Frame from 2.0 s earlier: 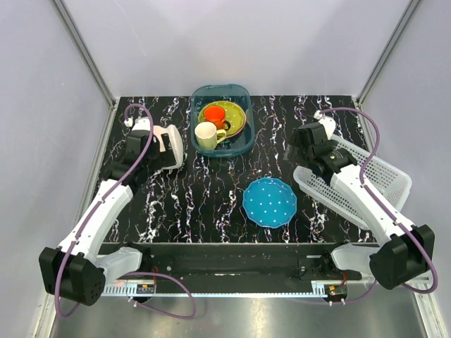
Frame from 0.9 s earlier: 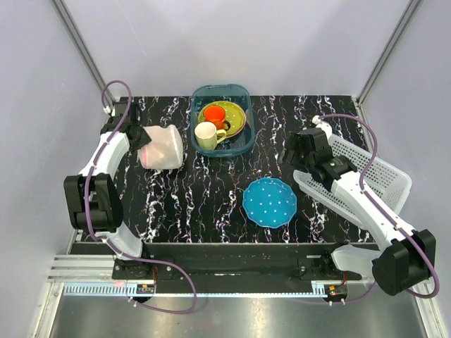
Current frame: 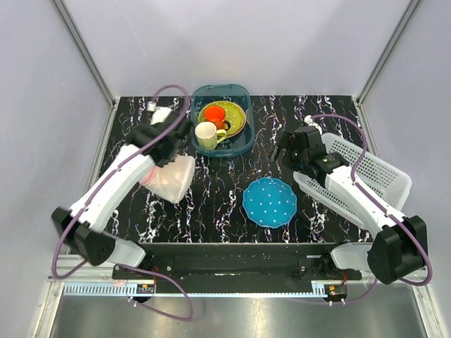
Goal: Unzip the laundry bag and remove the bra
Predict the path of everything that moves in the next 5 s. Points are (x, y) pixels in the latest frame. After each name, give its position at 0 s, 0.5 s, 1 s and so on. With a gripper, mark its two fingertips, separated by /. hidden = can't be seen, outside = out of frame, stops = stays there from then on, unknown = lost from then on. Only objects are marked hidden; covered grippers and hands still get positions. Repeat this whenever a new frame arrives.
white mesh laundry bag with pink zipper: (168, 177) (196, 180) (196, 180) (196, 181) (204, 169) (214, 164) (213, 167) (209, 168) (187, 175) (176, 191) (174, 190)
robot's left gripper: (154, 158)/(154, 158) (160, 153)/(187, 151) (132, 179)/(151, 163) (130, 180)/(148, 162) (141, 175)/(158, 160) (175, 171)/(185, 161) (188, 172)/(191, 161) (192, 157)/(192, 156) (181, 153)/(181, 153) (178, 177)/(178, 177) (175, 174)/(175, 174)
robot's right gripper: (269, 156)/(291, 164) (267, 157)/(288, 166) (194, 176)/(218, 171) (180, 178)/(187, 176) (198, 166)/(198, 166) (208, 163)/(208, 163) (205, 161)/(205, 161) (207, 161)/(207, 161) (220, 170)/(235, 171) (204, 177)/(215, 187) (190, 180)/(198, 192)

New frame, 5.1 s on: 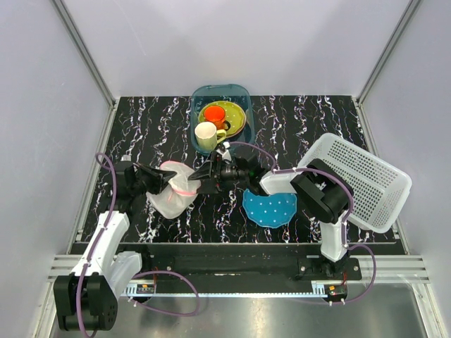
white mesh laundry bag with pink zipper: (173, 189) (176, 188) (180, 185) (194, 186) (197, 188) (185, 188) (161, 190) (161, 189) (165, 193) (168, 189) (169, 189)
robot's left gripper: (174, 173)/(175, 173) (174, 172)/(174, 172) (172, 180)/(176, 168) (167, 186)/(178, 170) (178, 185)/(186, 175) (178, 177)/(178, 177) (158, 171)/(158, 171) (163, 167)/(163, 167) (168, 172)/(168, 172) (176, 169)/(176, 169) (177, 169)/(177, 169)
robot's right gripper: (189, 179)/(196, 191) (190, 183)/(199, 196) (198, 187)/(198, 187) (216, 187)/(216, 187) (219, 187)/(219, 187) (225, 178)/(236, 178) (195, 191)/(208, 188) (193, 181)/(211, 180) (189, 189)/(205, 186) (184, 192)/(200, 188) (188, 186)/(197, 184)

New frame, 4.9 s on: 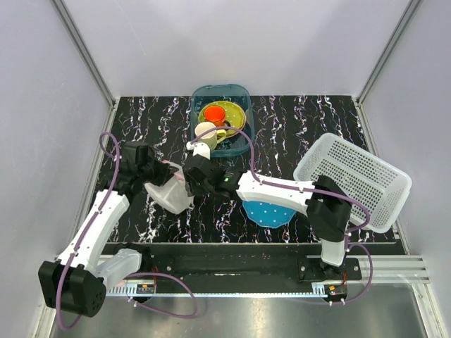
white mesh laundry bag with pink zipper: (169, 188) (171, 200) (180, 197) (185, 185) (177, 189) (174, 190) (177, 188) (180, 180) stops
robot's left gripper: (177, 169)/(177, 169) (173, 186)/(181, 171) (175, 185)/(184, 169) (180, 172)/(180, 172) (180, 174)/(180, 174) (180, 173)/(180, 173) (185, 174)/(185, 174) (187, 169)/(187, 169) stops
robot's right gripper: (187, 187)/(198, 184) (199, 189)/(199, 189) (205, 182)/(205, 182) (219, 163)/(230, 158) (207, 176)/(215, 175) (199, 194)/(207, 194) (199, 204)/(206, 201) (202, 199)/(207, 196) (199, 194)/(203, 193) (199, 192)/(203, 191) (202, 191)/(204, 190)

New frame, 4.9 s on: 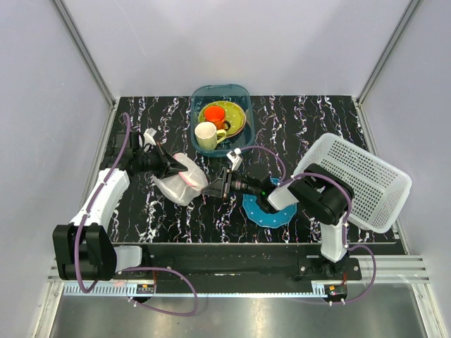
white mesh laundry bag with pink zipper: (180, 180) (180, 180) (180, 180) (179, 181) (180, 185) (186, 186) (190, 186) (190, 187) (186, 191) (186, 182) (190, 183)
robot's left gripper: (187, 168)/(187, 168) (187, 168)/(187, 168) (187, 169)/(187, 169) (181, 166)/(181, 166) (173, 165)/(182, 153) (175, 171)/(191, 159) (189, 181)/(202, 172) (199, 181)/(199, 181) (184, 167)/(185, 167) (179, 172)/(198, 160) (195, 186)/(209, 177)
robot's right gripper: (202, 191)/(204, 190) (202, 190)/(203, 190) (205, 191)/(205, 191) (209, 192)/(209, 192) (195, 198)/(195, 198) (196, 197)/(196, 197) (197, 199)/(197, 199) (199, 202)/(199, 202) (216, 206)/(216, 206) (206, 191)/(206, 191) (208, 193)/(208, 193)

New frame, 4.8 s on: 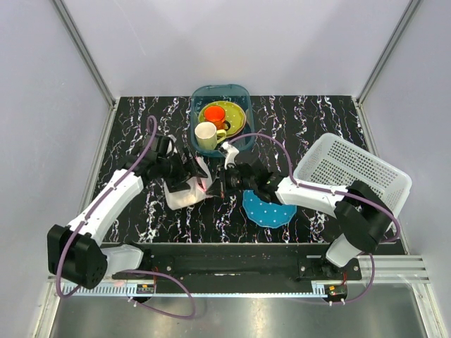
white mesh laundry bag with pink zipper: (188, 184) (194, 181) (195, 181) (192, 188) (191, 191) (193, 191) (196, 187) (200, 185) (204, 187) stops
robot's left gripper: (190, 187)/(207, 176) (206, 179)/(206, 179) (191, 166)/(194, 164) (179, 176)/(199, 165) (185, 192)/(204, 181) (167, 188)/(186, 175) (182, 203)/(198, 189) (182, 183)/(182, 183) (186, 179)/(186, 179) stops
robot's right gripper: (207, 192)/(207, 192) (212, 195)/(212, 195) (221, 204)/(221, 204) (211, 190)/(211, 190) (211, 191)/(211, 191) (211, 192)/(211, 192) (210, 193)/(210, 193) (232, 205)/(232, 205) (228, 203)/(238, 201) (190, 181)/(211, 170) (237, 176)/(261, 170)

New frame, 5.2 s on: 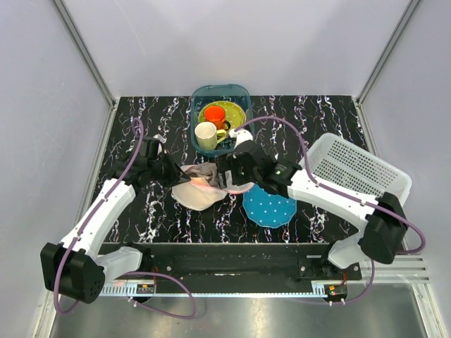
white mesh laundry bag with pink zipper: (208, 186) (209, 184) (231, 171) (219, 186) (212, 197) (217, 196) (217, 196) (217, 196) (217, 196) (217, 196) (220, 199)
grey-taupe bra: (206, 174) (209, 173) (233, 163) (220, 171) (253, 169) (326, 158) (340, 171) (351, 181) (357, 185) stops
peach bra: (199, 189) (200, 189) (214, 177) (203, 190) (197, 196) (204, 191) (204, 191) (204, 191) (204, 191) (202, 191) (204, 195)
robot's right gripper: (217, 179)/(239, 172) (218, 174)/(218, 174) (248, 158)/(248, 158) (211, 187)/(211, 187) (269, 128)/(269, 128) (332, 154)/(332, 154) (328, 153)/(351, 166) (243, 167)/(265, 168) (208, 184)/(223, 184) (212, 185)/(212, 185) (208, 191)/(208, 191)

